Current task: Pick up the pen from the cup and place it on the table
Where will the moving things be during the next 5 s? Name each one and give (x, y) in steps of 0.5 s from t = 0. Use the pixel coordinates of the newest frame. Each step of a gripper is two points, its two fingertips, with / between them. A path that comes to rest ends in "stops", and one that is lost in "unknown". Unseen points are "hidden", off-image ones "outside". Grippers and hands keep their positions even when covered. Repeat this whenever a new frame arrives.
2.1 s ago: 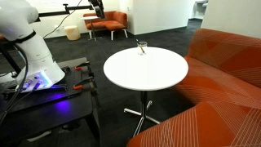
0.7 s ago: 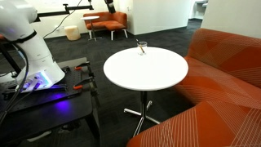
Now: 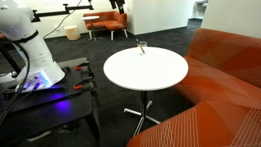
gripper: (123, 13)/(115, 9) (129, 14)/(122, 9) (136, 18)/(130, 14) (138, 23)/(132, 19) (139, 24)/(133, 19) (141, 22)/(132, 16) (140, 18)/(129, 12) (136, 15)/(123, 8) (135, 15)/(122, 10) (136, 17)/(122, 12) (138, 19)/(125, 16)

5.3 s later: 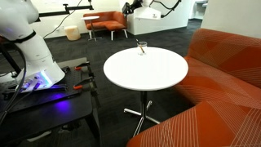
gripper: (139, 19)/(126, 18) (144, 20)/(131, 21) (145, 24)/(133, 25) (145, 28)/(135, 29) (142, 32)/(132, 33) (142, 33)/(132, 33) (142, 35)/(133, 37) (143, 36)/(135, 38) (141, 37)/(135, 39) (140, 38)/(134, 40) (138, 40)/(132, 42)

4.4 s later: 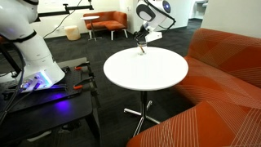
orange and black pen: (141, 47) (141, 47) (141, 47) (141, 44) (140, 41) (140, 39) (137, 36) (135, 34) (136, 38) (137, 39) (144, 41)
gripper: (140, 38)/(134, 39) (138, 40)/(132, 41) (136, 41)/(134, 42) (136, 41)/(135, 41) (136, 39)/(135, 39) (136, 32)/(135, 33) (132, 26)/(131, 26) (130, 26)/(129, 26) (134, 29)/(133, 29) (136, 30)/(135, 30) (147, 33)/(146, 33)

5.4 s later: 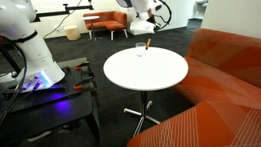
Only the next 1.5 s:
orange and black pen: (149, 42) (146, 50) (144, 58) (142, 65)
gripper: (153, 35)/(152, 35) (155, 45)/(153, 44) (157, 45)/(153, 43) (161, 40)/(152, 39)

